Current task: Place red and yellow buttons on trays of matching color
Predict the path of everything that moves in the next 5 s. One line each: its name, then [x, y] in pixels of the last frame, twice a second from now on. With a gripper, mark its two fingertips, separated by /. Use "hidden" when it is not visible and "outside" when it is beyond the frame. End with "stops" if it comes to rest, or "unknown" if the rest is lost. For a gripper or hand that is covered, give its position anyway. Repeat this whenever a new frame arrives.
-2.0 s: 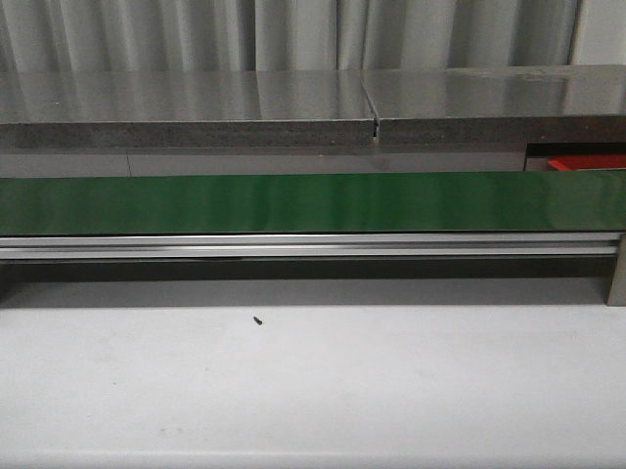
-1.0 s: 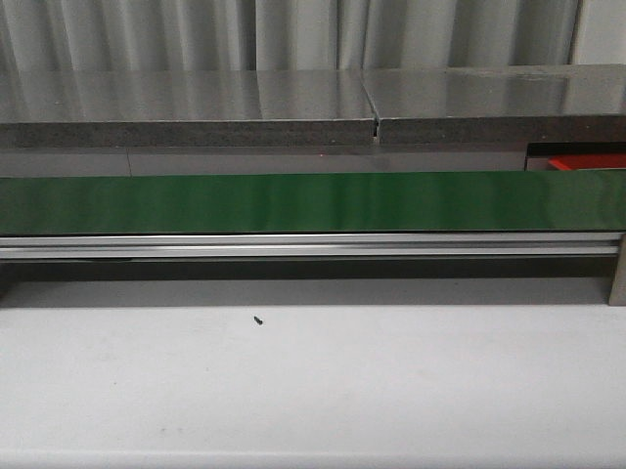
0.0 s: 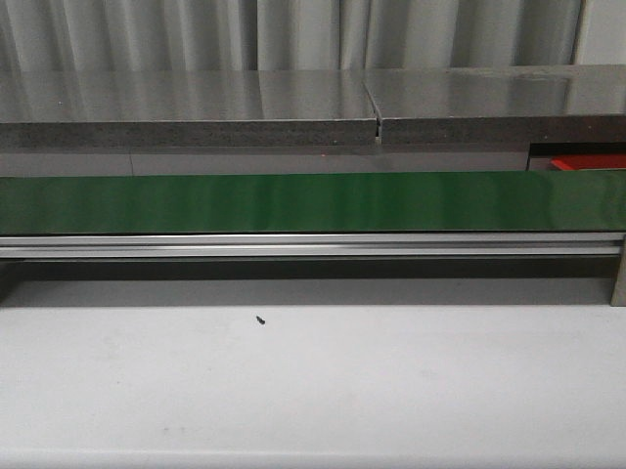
red push button: hidden hidden hidden hidden [12, 170] [48, 169] [96, 169] [147, 168] [199, 168] [252, 167] [299, 166]

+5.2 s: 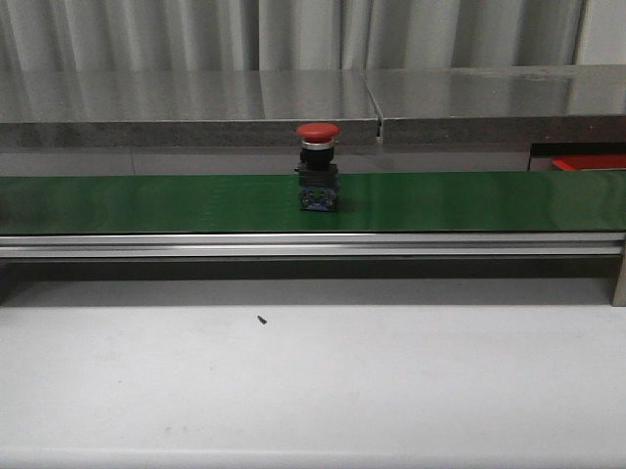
red push button: [318, 166] [368, 166] [417, 166] [470, 165] [521, 164] [564, 163] [590, 162] hidden hidden hidden hidden
red push button: hidden [13, 172] [50, 170] [99, 169] [148, 168] [197, 167] [248, 167] [301, 167] [354, 166] [401, 166] [449, 165]
robot's right gripper: outside outside outside outside [603, 100]/outside [551, 147]/[596, 151] [560, 79]/[589, 84] outside outside [620, 131]/outside outside

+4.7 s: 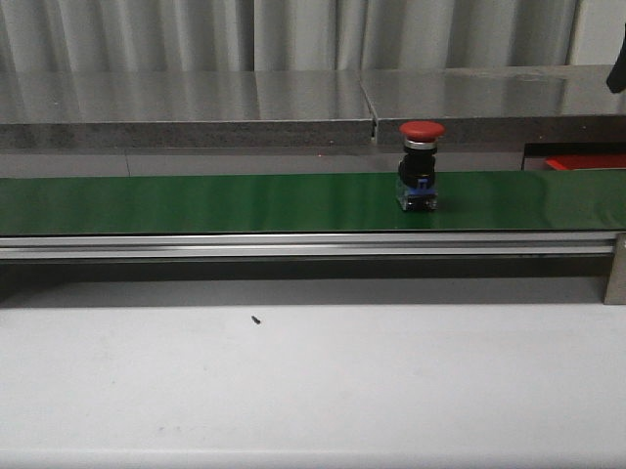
red push button: [419, 165] [468, 164] [526, 164] hidden hidden hidden hidden hidden hidden hidden hidden
robot's right gripper: [624, 87]/outside outside [584, 137]/outside [560, 157]/[587, 155] outside outside outside outside outside outside outside

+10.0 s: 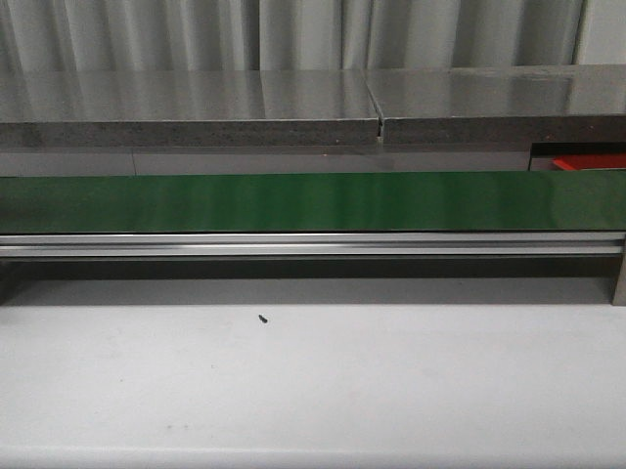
yellow push button: hidden [1, 170] [18, 169] [65, 169] [114, 168] [168, 167] [227, 166] [275, 166] [326, 166] [376, 165] [416, 164]
yellow push button: hidden hidden hidden hidden hidden hidden hidden hidden [14, 165] [51, 164] [87, 164]
robot's left gripper: outside outside outside outside outside outside outside outside/[1, 117] outside/[38, 125] outside outside

